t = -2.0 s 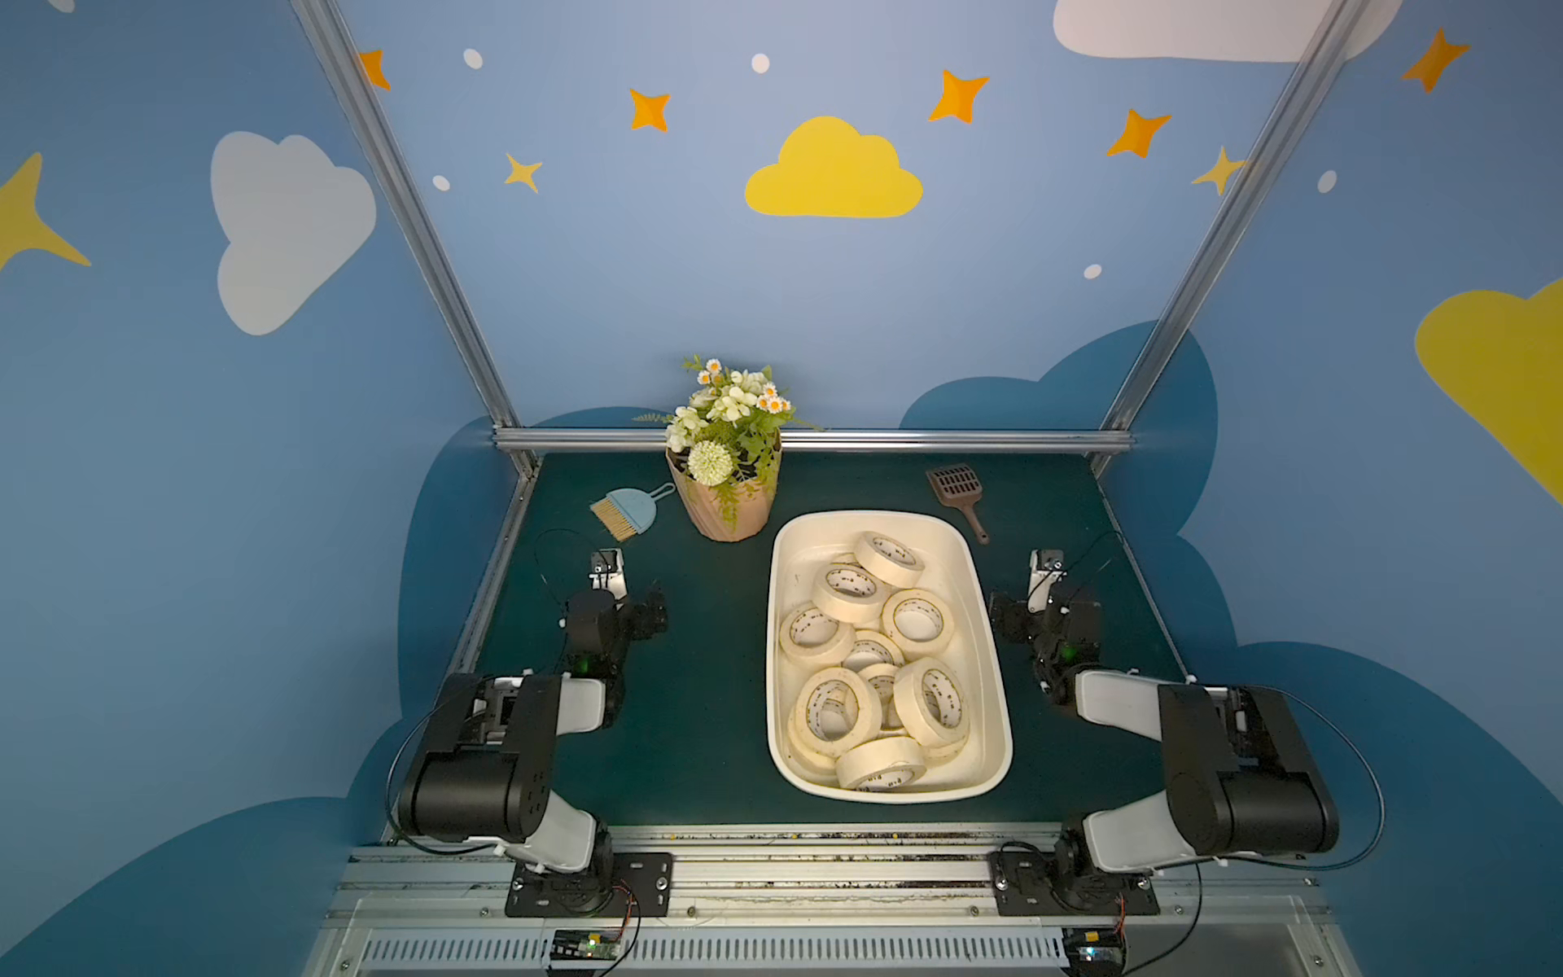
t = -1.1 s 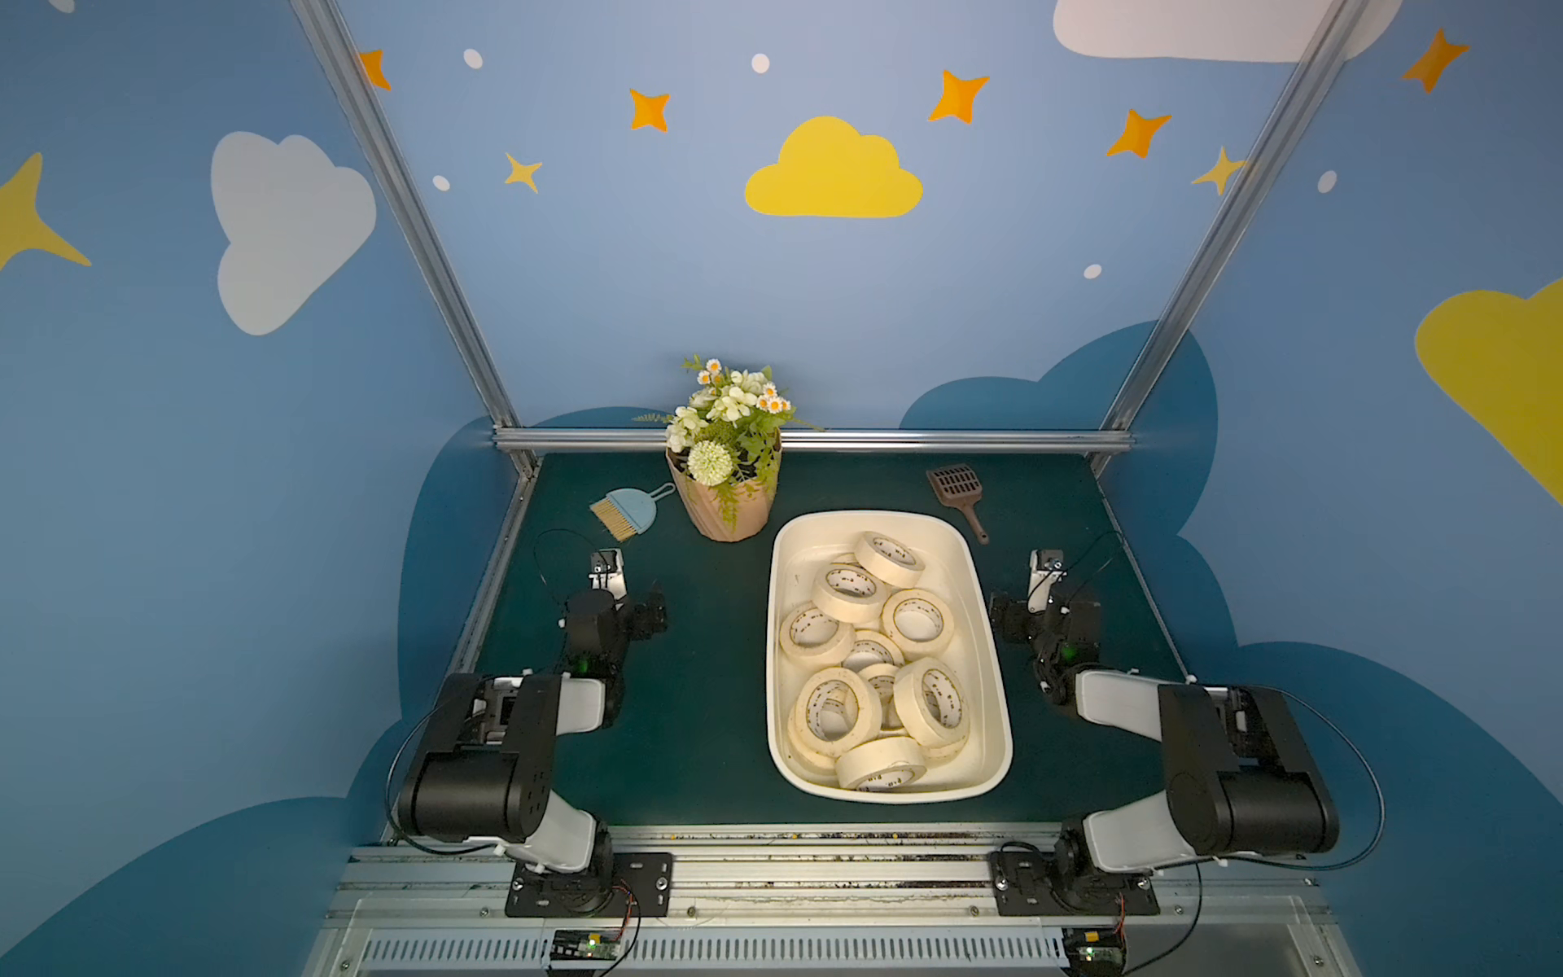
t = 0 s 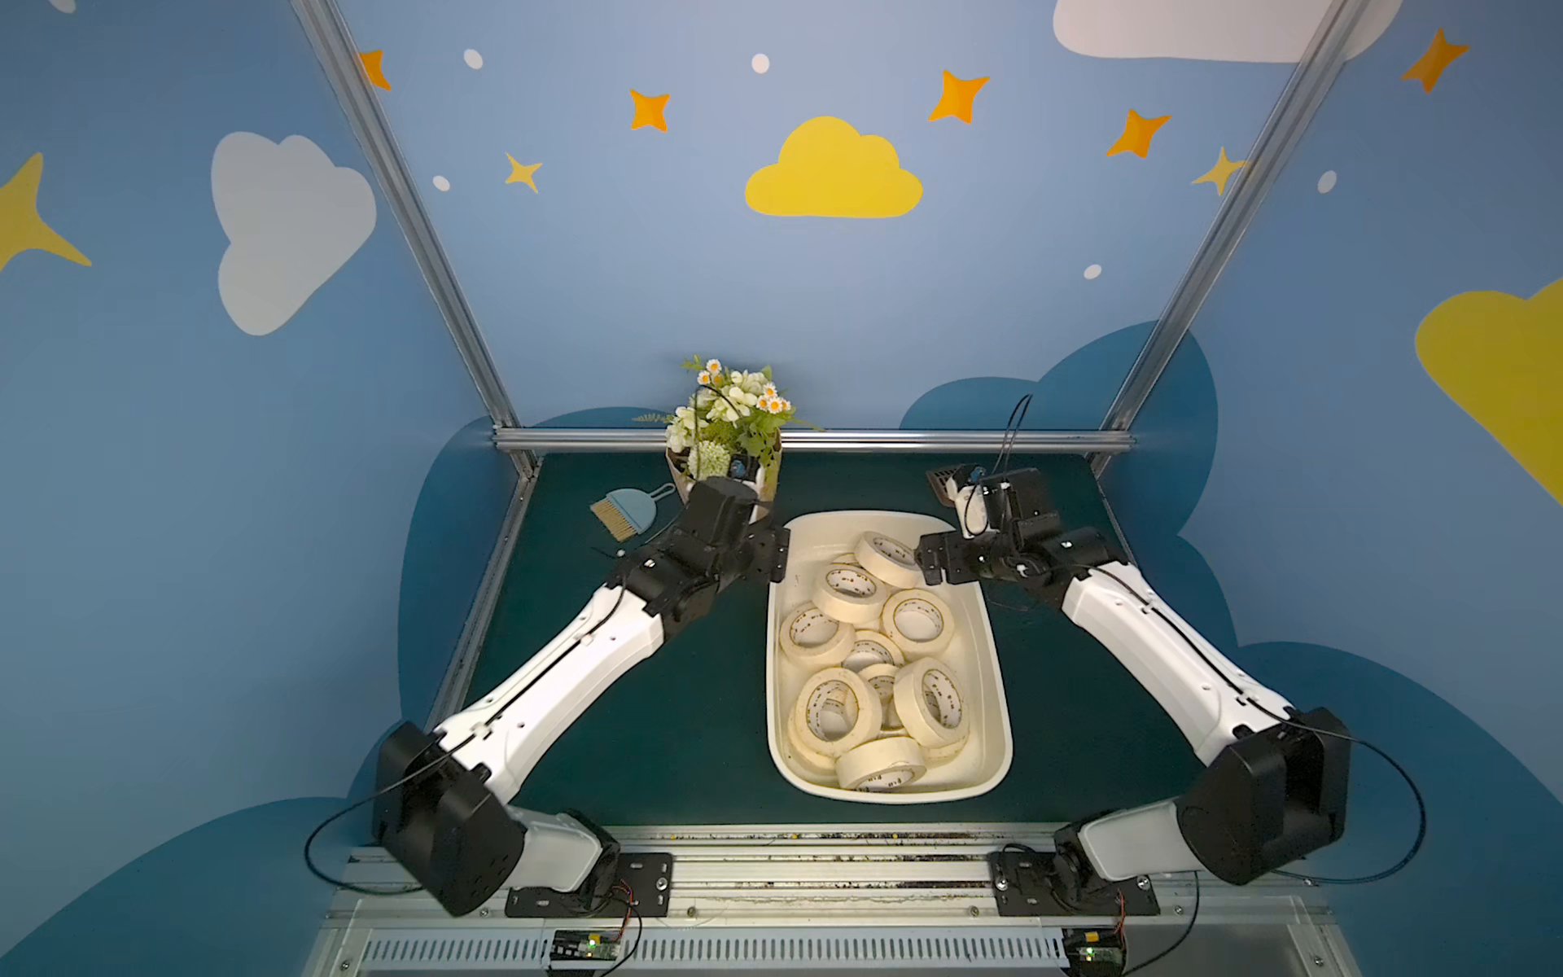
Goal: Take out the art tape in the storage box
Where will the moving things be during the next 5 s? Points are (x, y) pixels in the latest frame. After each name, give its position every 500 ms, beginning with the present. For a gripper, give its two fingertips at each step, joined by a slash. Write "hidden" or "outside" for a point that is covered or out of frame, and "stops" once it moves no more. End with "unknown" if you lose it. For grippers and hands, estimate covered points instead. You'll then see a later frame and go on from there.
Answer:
cream tape roll: (850, 591) (850, 591) (850, 591) (852, 593) (836, 564) (614, 596) (554, 593) stops
cream tape roll: (930, 701) (930, 701) (930, 701) (930, 701) (930, 701) (930, 701) (930, 701) (930, 701) (930, 701) (928, 689) (914, 646)
robot's left gripper: (736, 530)/(787, 540) (805, 559)/(843, 567) (812, 583)/(840, 590) (820, 588)/(826, 590) (801, 554)/(807, 556) (575, 602)/(582, 599) (524, 603)/(530, 599) (509, 596)/(539, 580) (566, 530)/(612, 519) (704, 553)/(750, 562) (771, 544)/(816, 556)
robot's right gripper: (919, 553)/(976, 542) (932, 575)/(991, 566) (947, 583)/(1007, 574) (956, 585)/(1017, 577) (957, 585)/(1019, 577) (956, 586)/(1018, 578) (944, 597)/(1003, 588) (922, 622)/(976, 608) (950, 689)/(999, 682) (947, 698)/(966, 697) (939, 627)/(949, 624)

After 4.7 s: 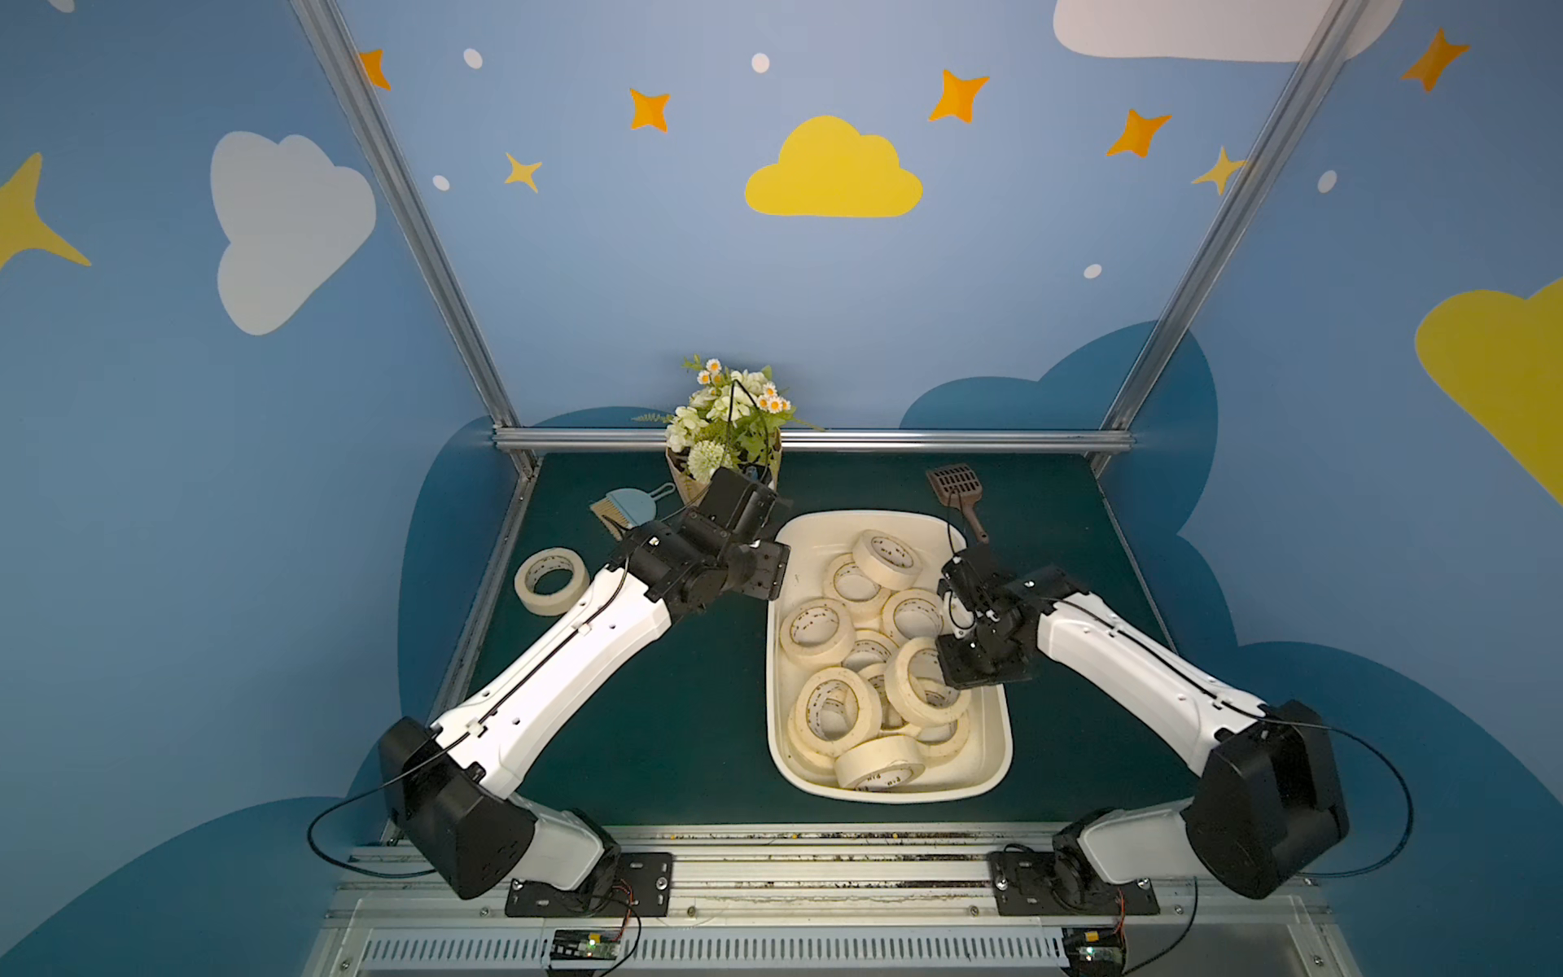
cream tape roll: (926, 679) (903, 618) (891, 606) (885, 608) (803, 605) (703, 601) (634, 584) (618, 569) stops
robot's left gripper: (733, 553)/(779, 566) (815, 559)/(858, 572) (855, 576)/(876, 583) (860, 583)/(870, 586) (810, 590)/(819, 593) (621, 568)/(631, 566) (610, 582)/(618, 579) (584, 574)/(592, 571) (563, 589)/(594, 576) (616, 548)/(654, 542) (650, 554)/(689, 553)
robot's right gripper: (952, 674)/(963, 672) (922, 605)/(932, 602) (909, 599)/(919, 597) (903, 603)/(928, 598) (941, 576)/(1003, 572) (960, 603)/(1021, 601) (951, 608)/(1010, 606) (942, 615)/(999, 612) (917, 606)/(961, 601) (927, 628)/(967, 628) (950, 622)/(958, 622)

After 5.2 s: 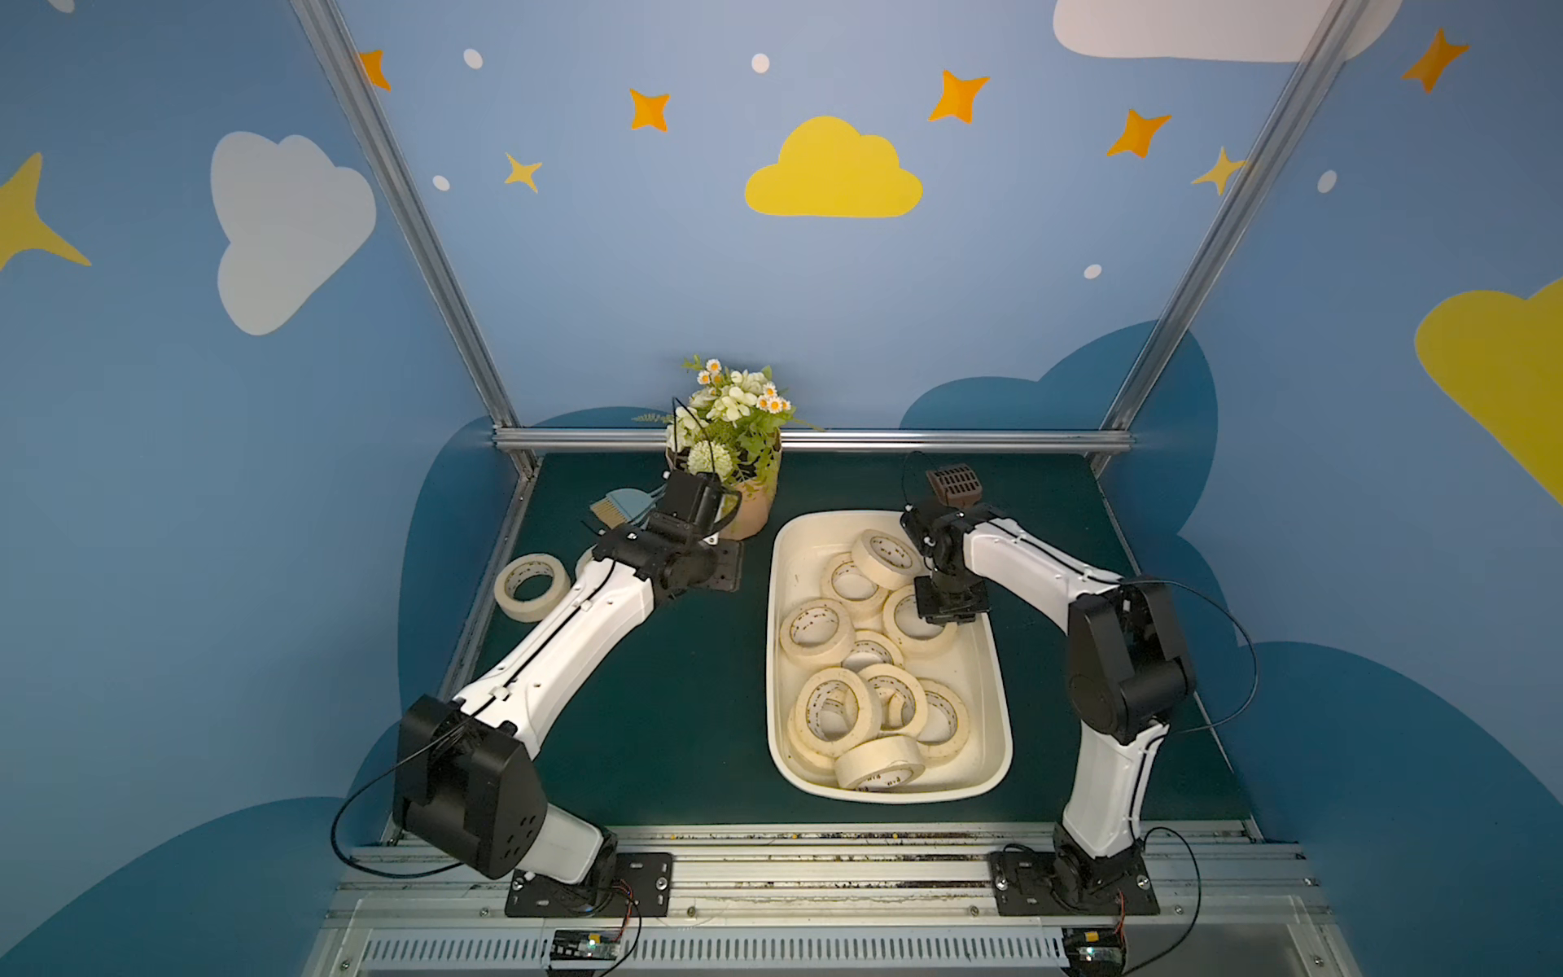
cream tape roll: (921, 618) (891, 594) (877, 603) (844, 599) (799, 597) (751, 595) (703, 594) (679, 576) stops
cream tape roll: (887, 559) (887, 559) (887, 559) (887, 559) (896, 559) (909, 559) (921, 559) stops
cream tape roll: (855, 584) (855, 584) hidden (855, 584) (864, 583) (875, 582) stops
robot's left gripper: (701, 561)/(739, 566) (805, 569)/(842, 579) (837, 591)/(860, 596) (824, 593)/(832, 595) (666, 593)/(675, 592) (674, 616)/(682, 615) (675, 593)/(683, 592) (650, 578)/(659, 577) (640, 581)/(666, 575) (654, 568)/(690, 563) (675, 569)/(720, 569)
robot's right gripper: (951, 615)/(961, 614) (917, 591)/(927, 589) (900, 598)/(910, 596) (905, 587)/(949, 580) (915, 605)/(957, 605) (926, 624)/(966, 626) (951, 621)/(994, 624) (921, 625)/(964, 621) (927, 615)/(969, 614) (945, 553)/(983, 561) (950, 563)/(967, 567)

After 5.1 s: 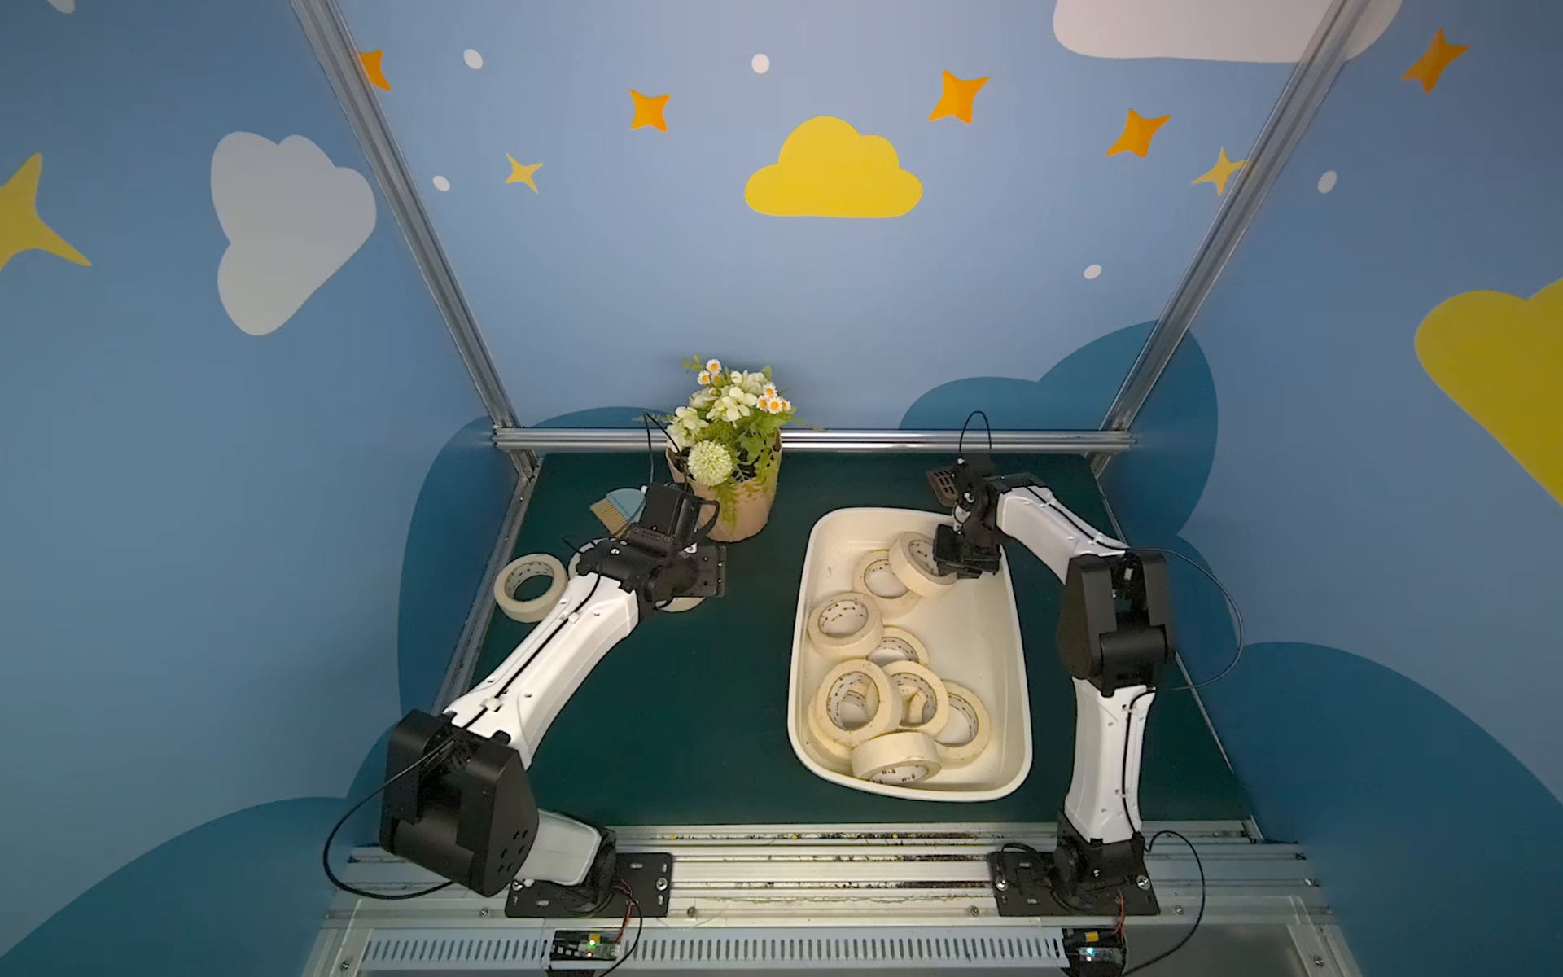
cream tape roll: (923, 562) (896, 581) (880, 593) (875, 597) (867, 603) (759, 562) (747, 581) (752, 574) (752, 574) (752, 574) hidden
robot's left gripper: (678, 571)/(723, 571) (749, 543)/(799, 553) (815, 577)/(860, 589) (847, 580)/(861, 583) (837, 585)/(845, 587) (727, 551)/(736, 551) (718, 573)/(726, 573) (722, 565)/(736, 565) (708, 558)/(748, 558) (733, 566)/(784, 574) (774, 573)/(824, 582)
robot's right gripper: (957, 563)/(964, 565) (928, 575)/(937, 573) (905, 585)/(913, 583) (904, 589)/(913, 587) (888, 576)/(937, 568) (955, 572)/(1010, 572) (946, 580)/(1001, 581) (942, 584)/(998, 585) (920, 576)/(962, 576) (917, 583)/(937, 583) (940, 585)/(949, 584)

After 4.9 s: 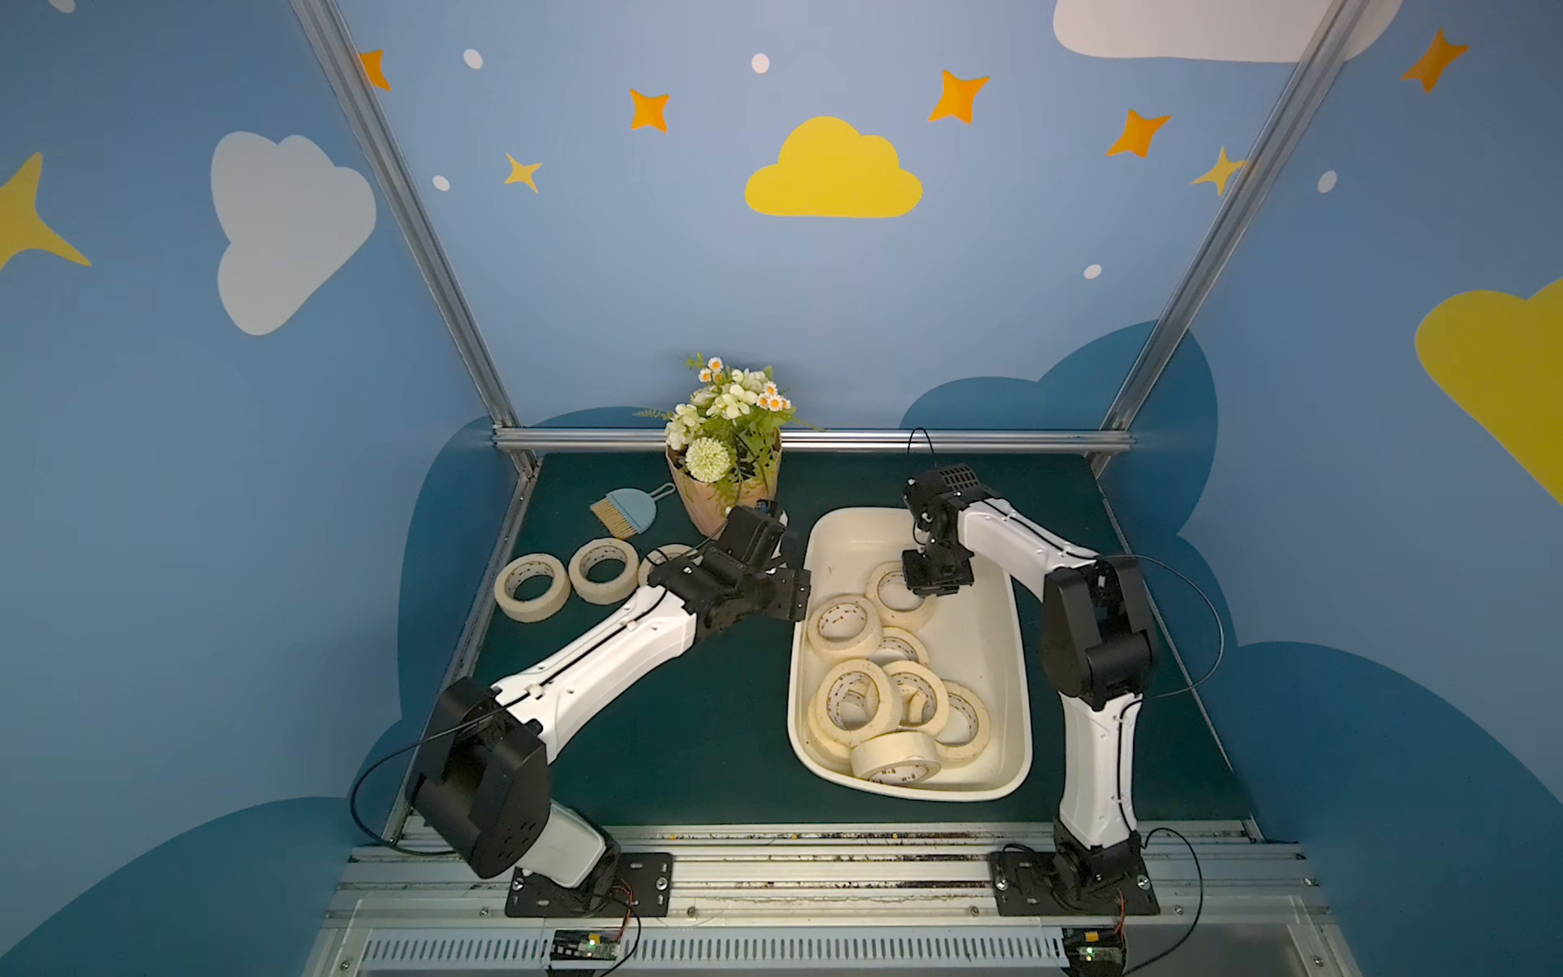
cream tape roll: (901, 594) (909, 581) (904, 594) (899, 598) (801, 597) (614, 643) (525, 669) stops
cream tape roll: (843, 625) (843, 625) (843, 625) (843, 625) (843, 625) (843, 625) (843, 625) (843, 625) (843, 625) (850, 621) (872, 608)
robot's left gripper: (759, 584)/(809, 592) (840, 574)/(886, 587) (859, 584)/(888, 592) (869, 587)/(876, 589) (763, 583)/(771, 584) (544, 663)/(551, 656) (502, 700)/(507, 691) (493, 702)/(513, 669) (510, 642)/(561, 597) (654, 600)/(715, 589) (784, 574)/(842, 583)
robot's right gripper: (934, 585)/(943, 585) (937, 574)/(947, 572) (927, 585)/(937, 583) (912, 592)/(955, 589) (962, 581)/(1022, 583) (965, 588)/(1023, 589) (959, 592)/(1016, 594) (929, 624)/(983, 622) (870, 609)/(916, 602) (878, 617)/(889, 615) (900, 593)/(910, 591)

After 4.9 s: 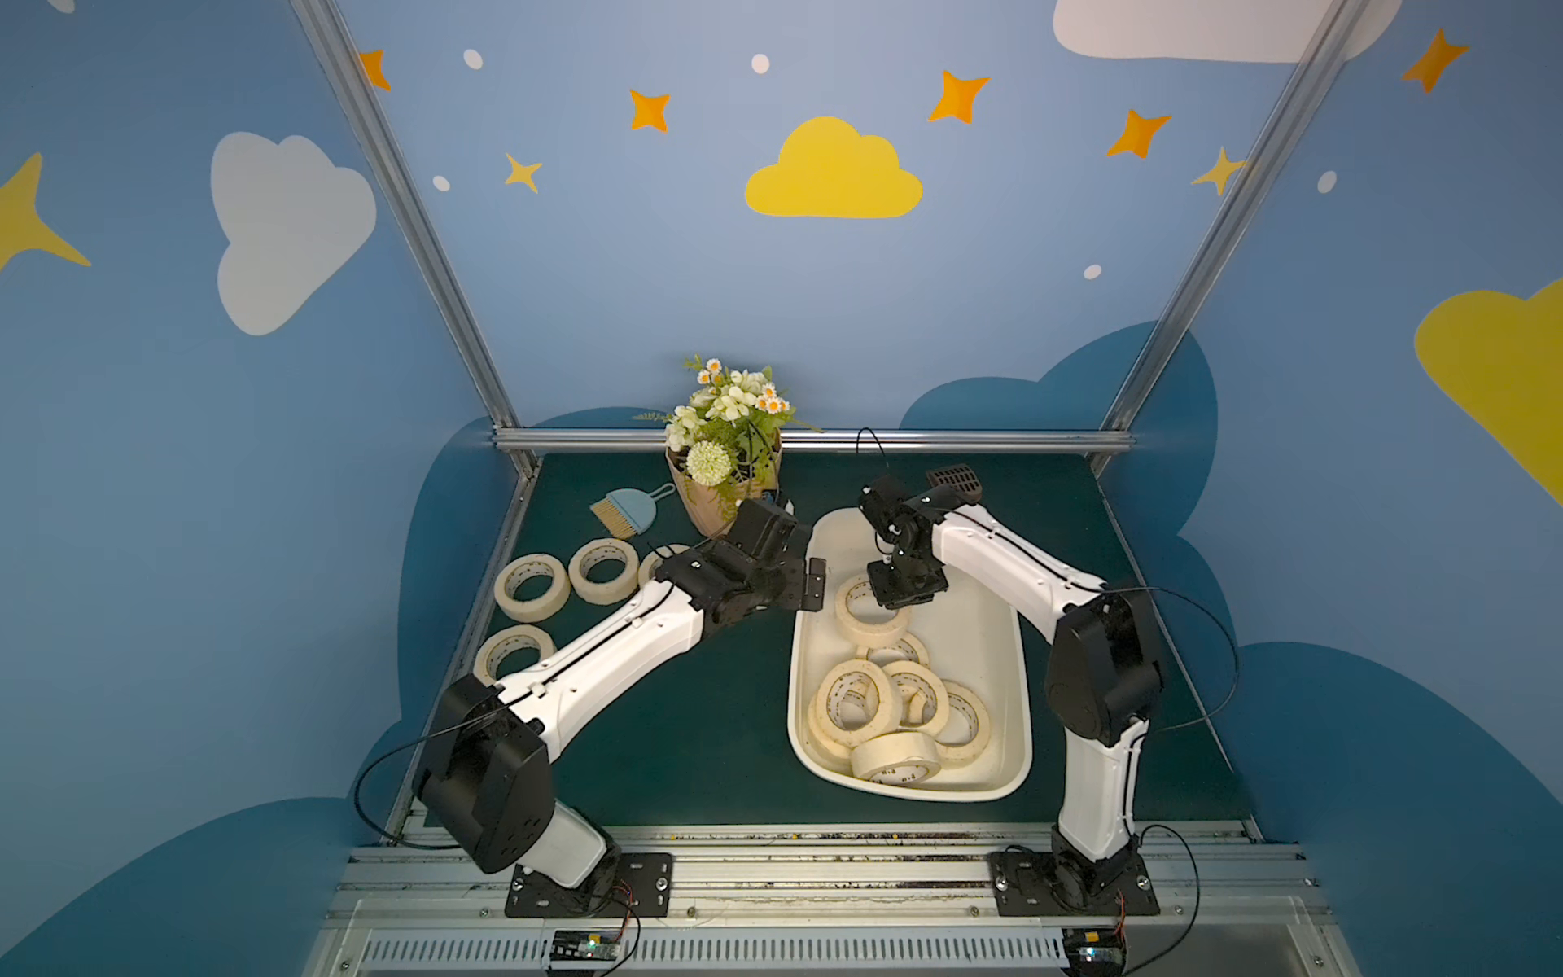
cream tape roll: (872, 608) (874, 608) (872, 610) (848, 605) (737, 612) (632, 652) (603, 647) stops
cream tape roll: (911, 699) (911, 699) (911, 699) (911, 699) (911, 699) (911, 699) (911, 699) (911, 699) (911, 699) (929, 658) (913, 605)
robot's left gripper: (764, 574)/(824, 581) (810, 594)/(858, 602) (851, 594)/(857, 596) (827, 594)/(836, 595) (636, 602)/(646, 600) (591, 676)/(599, 670) (576, 665)/(584, 658) (571, 659)/(581, 653) (555, 663)/(597, 634) (621, 593)/(669, 575) (777, 562)/(826, 563)
robot's right gripper: (898, 600)/(908, 598) (899, 596)/(910, 594) (899, 598)/(910, 596) (899, 582)/(945, 577) (955, 598)/(1007, 598) (944, 604)/(1009, 605) (926, 629)/(987, 627) (919, 677)/(963, 673) (923, 684)/(954, 681) (957, 662)/(970, 660) (944, 589)/(955, 586)

